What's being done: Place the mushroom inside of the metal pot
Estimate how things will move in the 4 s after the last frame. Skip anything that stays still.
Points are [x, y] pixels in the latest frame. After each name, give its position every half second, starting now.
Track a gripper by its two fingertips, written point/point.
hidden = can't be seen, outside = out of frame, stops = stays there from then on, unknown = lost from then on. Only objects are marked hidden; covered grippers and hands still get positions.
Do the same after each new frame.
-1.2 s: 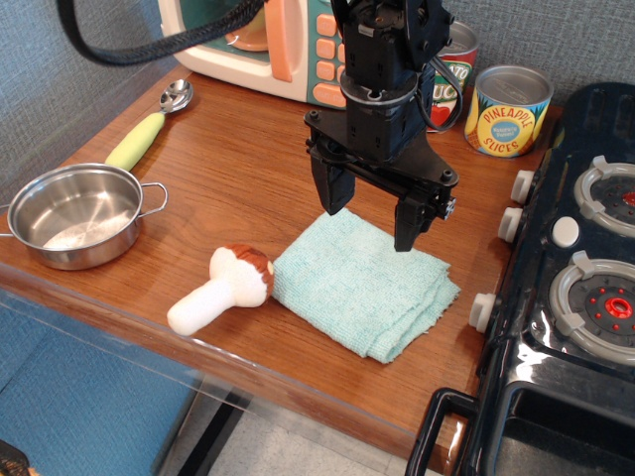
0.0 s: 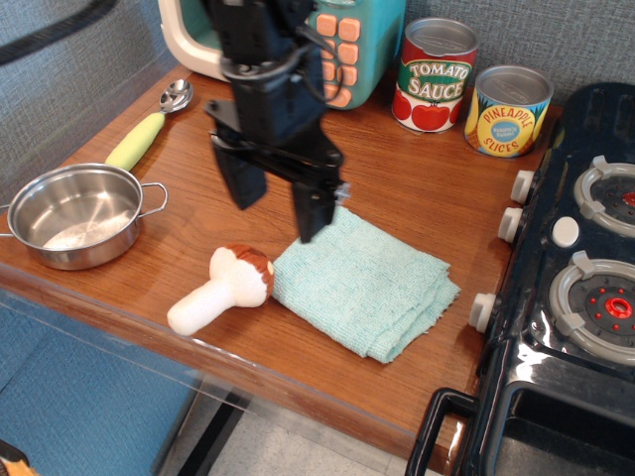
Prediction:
plush mushroom: [226, 288] [223, 288] [220, 289] [219, 285] [175, 249] [131, 213] [87, 177] [76, 193] [69, 203]
black robot gripper: [243, 207]/[307, 242] [222, 241]/[284, 275] [200, 276]/[261, 307] [208, 282]/[249, 304] [164, 246]/[207, 263] [120, 210]/[164, 222] [75, 175]/[121, 180] [69, 178]/[133, 182] [65, 179]/[140, 183]

